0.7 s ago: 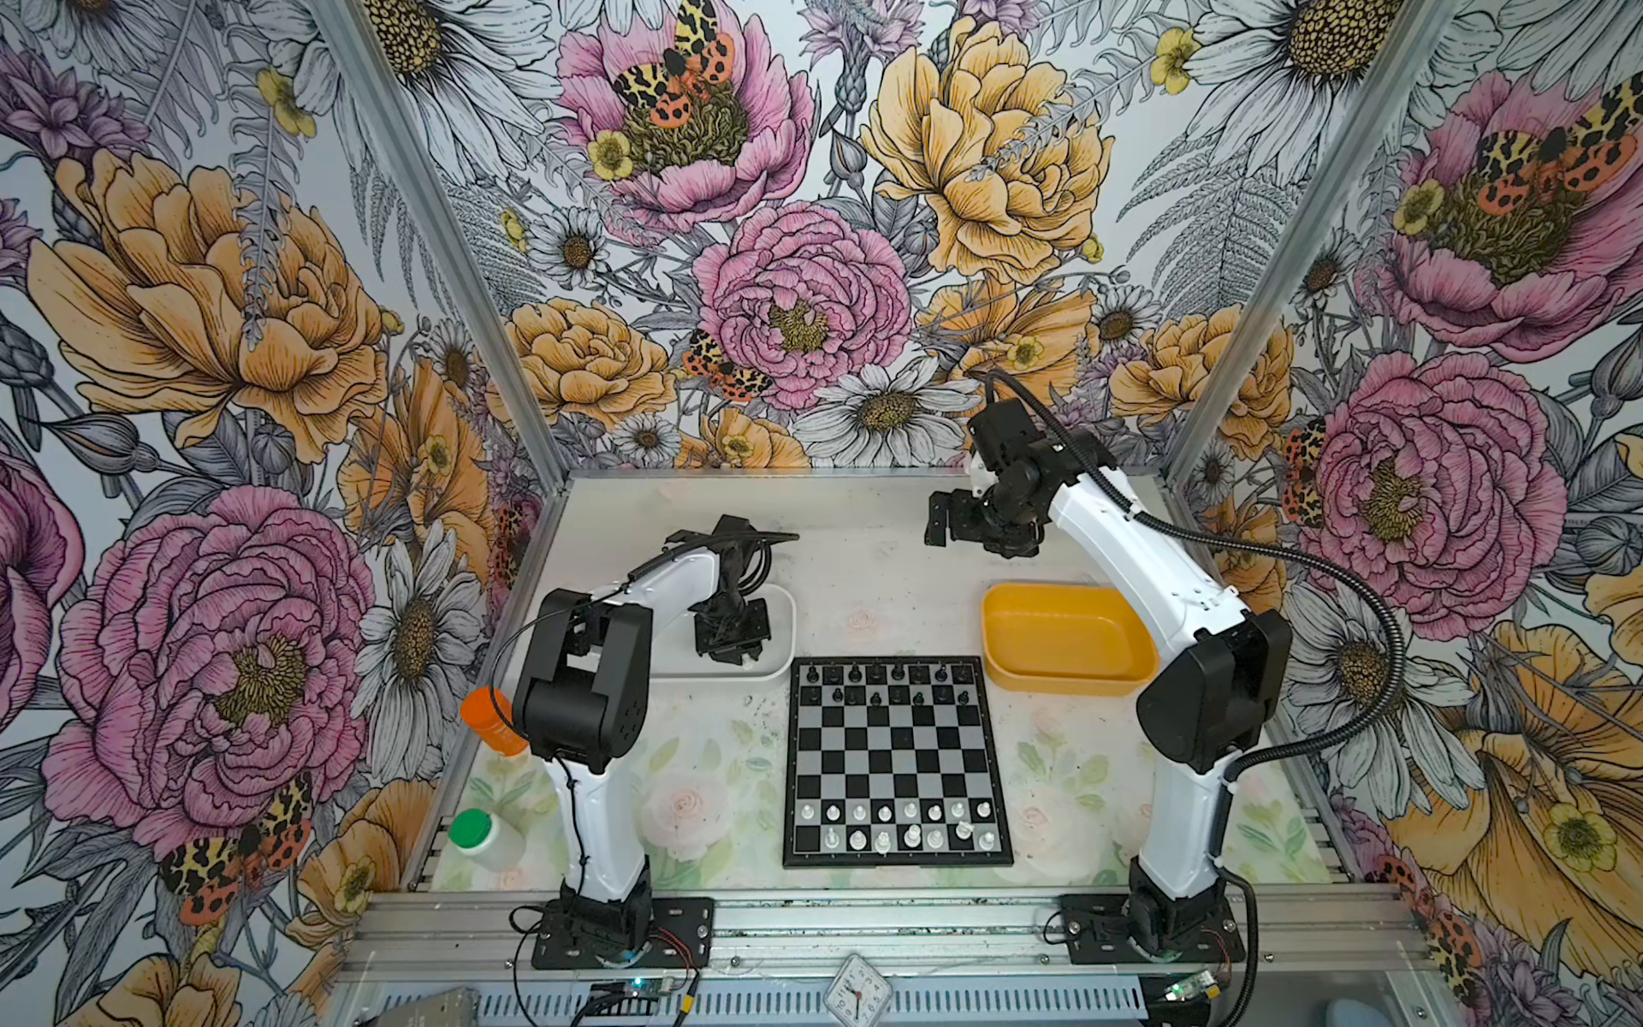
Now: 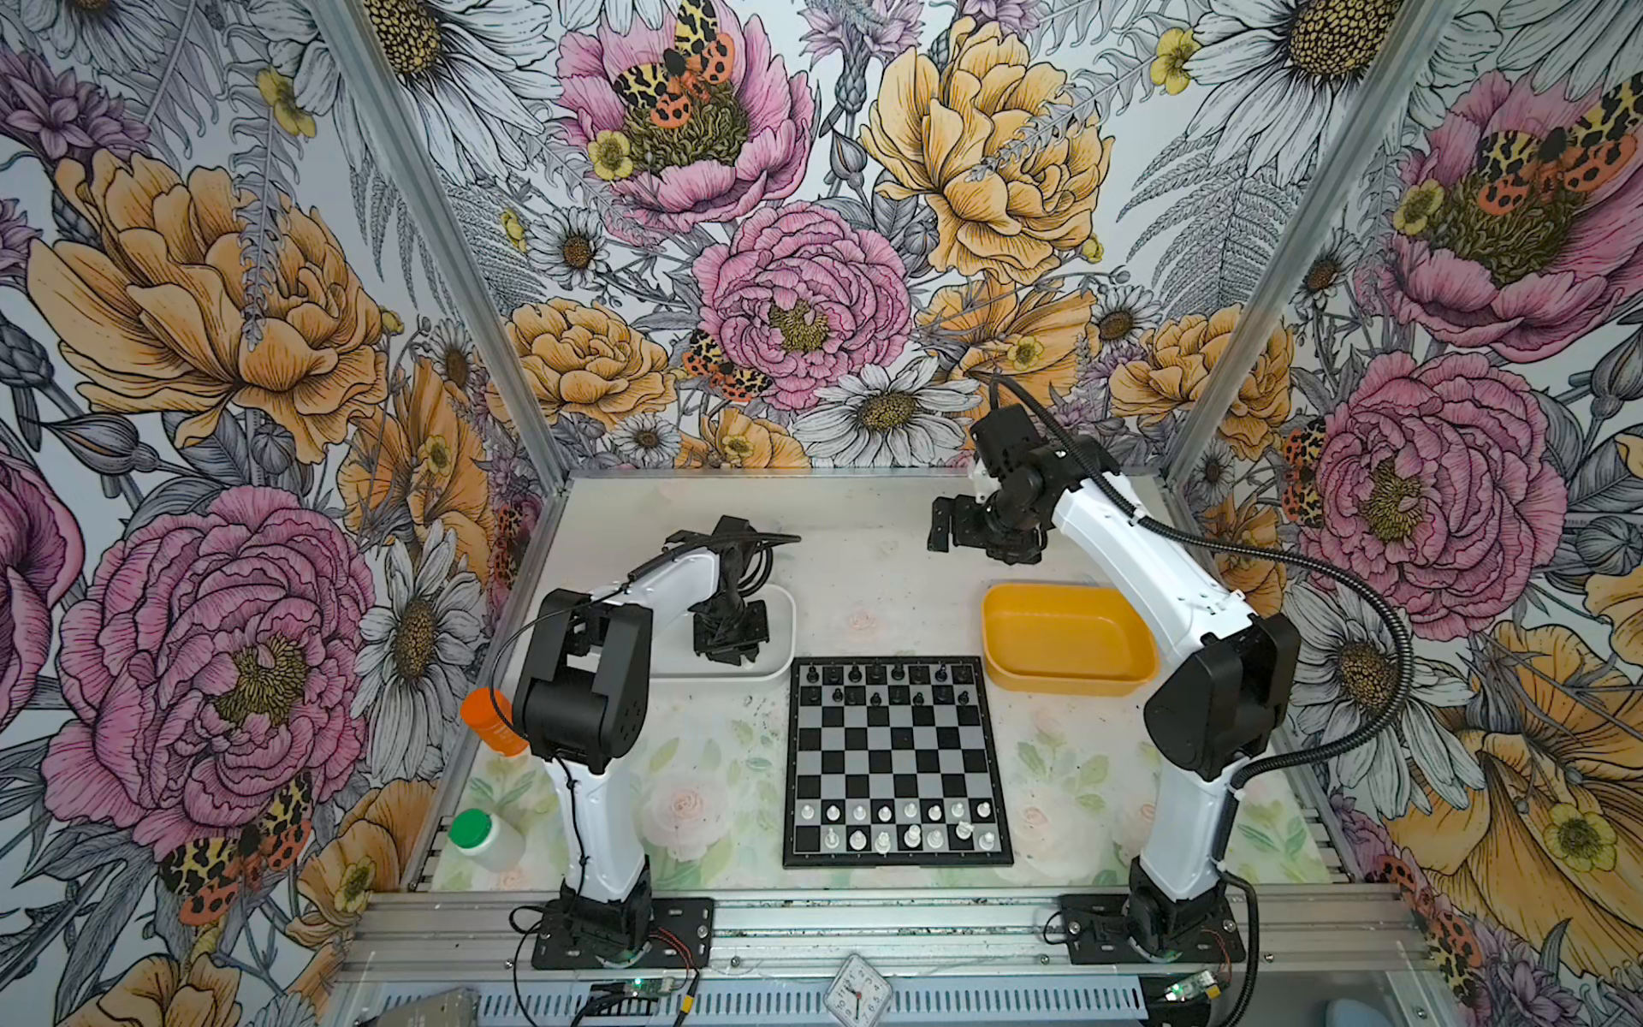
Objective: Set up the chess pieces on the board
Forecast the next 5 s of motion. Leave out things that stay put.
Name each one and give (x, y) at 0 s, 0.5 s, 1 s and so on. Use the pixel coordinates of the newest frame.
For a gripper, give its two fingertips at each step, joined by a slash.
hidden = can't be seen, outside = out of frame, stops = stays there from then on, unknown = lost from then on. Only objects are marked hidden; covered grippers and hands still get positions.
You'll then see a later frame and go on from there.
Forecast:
left gripper: (739, 662)/(755, 657) (741, 659)/(753, 653) (740, 653)/(752, 648) (733, 635)/(746, 630) (754, 656)/(765, 656) (800, 777)/(804, 788) (815, 822)/(815, 834) (806, 834)/(806, 847) stops
right gripper: (929, 547)/(937, 531) (931, 547)/(939, 531) (932, 547)/(940, 531) (932, 555)/(940, 540) (944, 612)/(942, 592) (1003, 709)/(978, 674) (1031, 749)/(995, 715) (1037, 757)/(1001, 724) stops

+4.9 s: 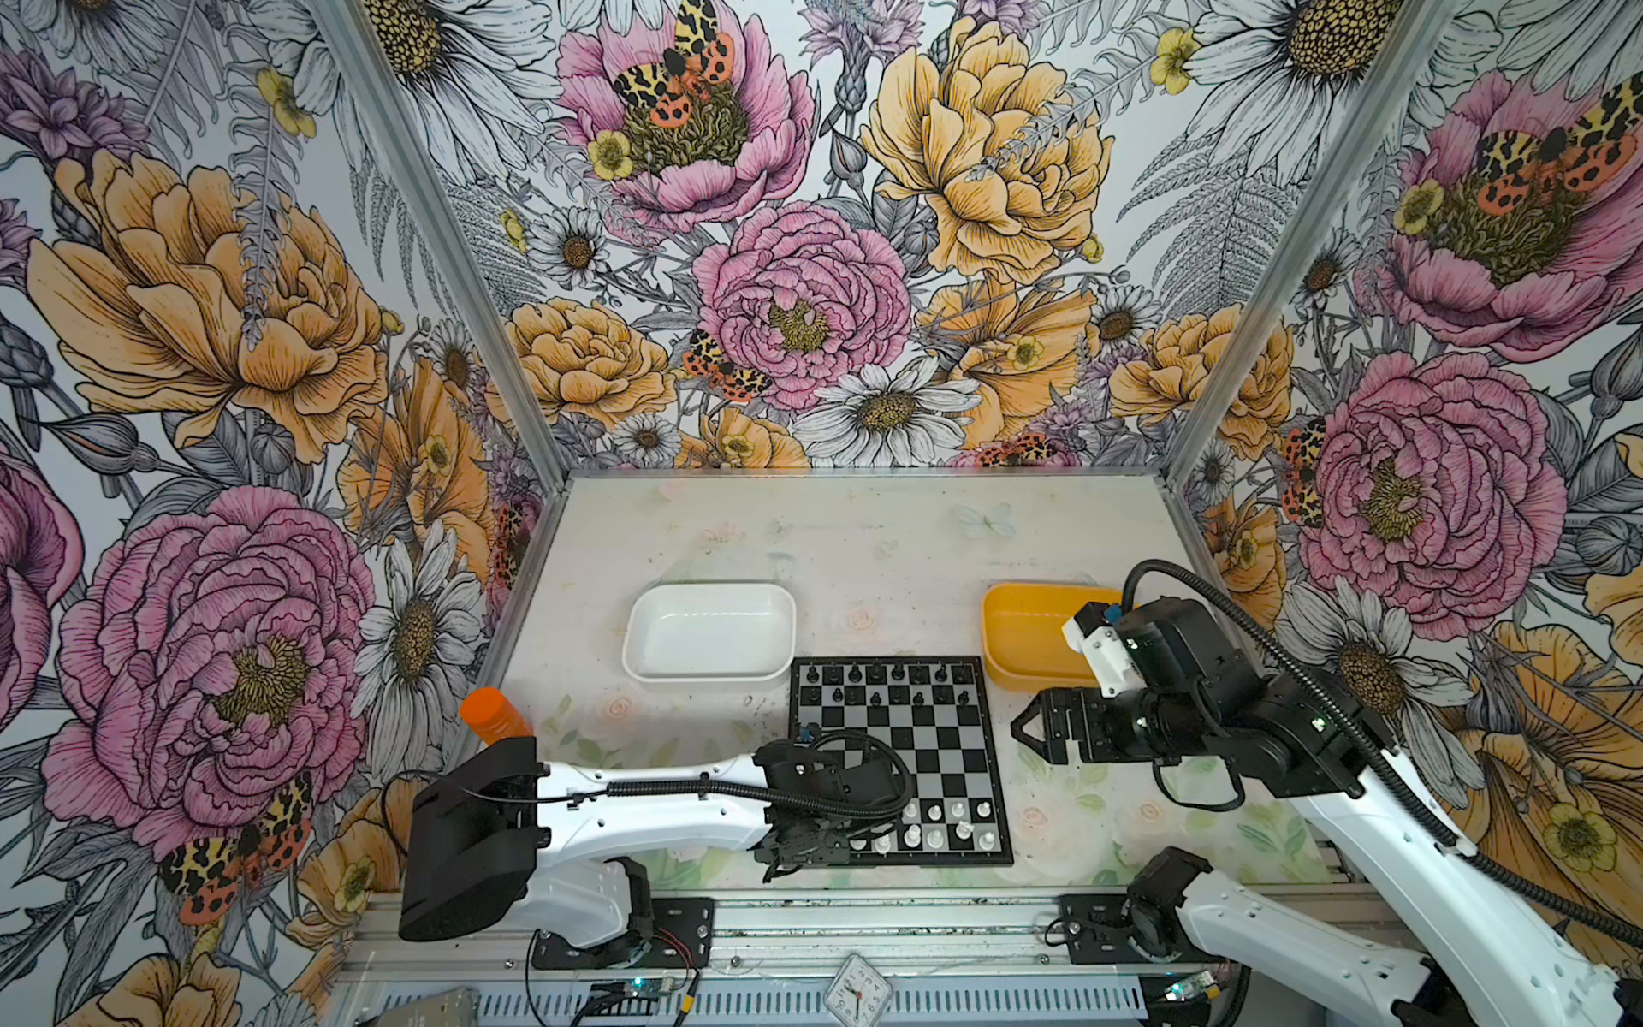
left gripper: (806, 832)/(806, 855) (802, 808)/(806, 829) (799, 785)/(806, 803) (661, 696)/(683, 709) (578, 659)/(613, 667) (564, 636)/(609, 638) (581, 610)/(634, 608) (597, 599)/(651, 596) (610, 591)/(666, 588) stops
right gripper: (1045, 760)/(1009, 727) (1045, 755)/(1010, 722) (1045, 750)/(1011, 717) (1074, 694)/(1060, 657) (1098, 666)/(1100, 633) (1098, 669)/(1103, 638) (1089, 668)/(1096, 635) (1088, 648)/(1103, 613) (1077, 645)/(1090, 606) (1060, 649)/(1073, 610) (1060, 644)/(1071, 606)

